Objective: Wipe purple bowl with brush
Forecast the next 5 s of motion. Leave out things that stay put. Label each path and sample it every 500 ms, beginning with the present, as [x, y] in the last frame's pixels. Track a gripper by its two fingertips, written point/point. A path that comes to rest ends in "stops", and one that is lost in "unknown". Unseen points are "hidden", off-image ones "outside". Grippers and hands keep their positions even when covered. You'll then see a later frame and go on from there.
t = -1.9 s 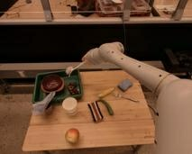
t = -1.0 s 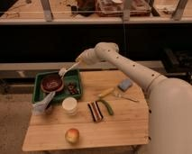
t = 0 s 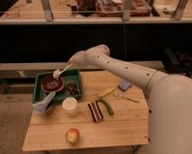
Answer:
white dish brush: [64, 70] [62, 72] [61, 74] [61, 74] [58, 72] [54, 75] [58, 78] [63, 75] [59, 73] [54, 73] [57, 75]
robot's right gripper: [72, 64]/[69, 61] [71, 67]/[68, 64] [68, 69]/[65, 66] [69, 69]/[66, 66] [66, 66]/[62, 64] [60, 69]/[57, 67] [65, 72]/[62, 70] [72, 70]/[68, 68] [66, 65]/[62, 63] [58, 67]/[55, 65] [64, 71]/[60, 69]

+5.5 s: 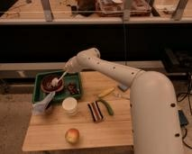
white dish brush: [61, 77] [60, 73] [58, 72] [55, 75] [58, 77] [63, 75] [60, 73] [52, 74] [54, 78] [59, 77] [59, 76]
purple bowl: [52, 84] [52, 84] [52, 84] [52, 84] [52, 84] [52, 84] [52, 84] [52, 84] [50, 85] [51, 87] [51, 88]
robot's right gripper: [68, 71]/[65, 69] [70, 67]/[66, 64] [64, 64]/[61, 62] [60, 66]/[56, 64] [65, 72]/[62, 70] [70, 70]/[66, 68] [67, 66]/[64, 64] [59, 67]/[55, 65] [62, 71]/[58, 70] [70, 72]/[66, 71] [68, 69]/[64, 67]

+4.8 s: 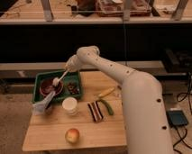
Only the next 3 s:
white dish brush: [62, 76] [55, 74] [54, 78] [57, 80] [61, 78] [56, 76] [52, 78]
robot's right gripper: [69, 70]/[65, 68] [62, 67]/[58, 66] [58, 71]/[54, 70] [65, 74]/[61, 72] [69, 71]/[66, 69] [62, 68]/[58, 67] [59, 72]/[55, 70]

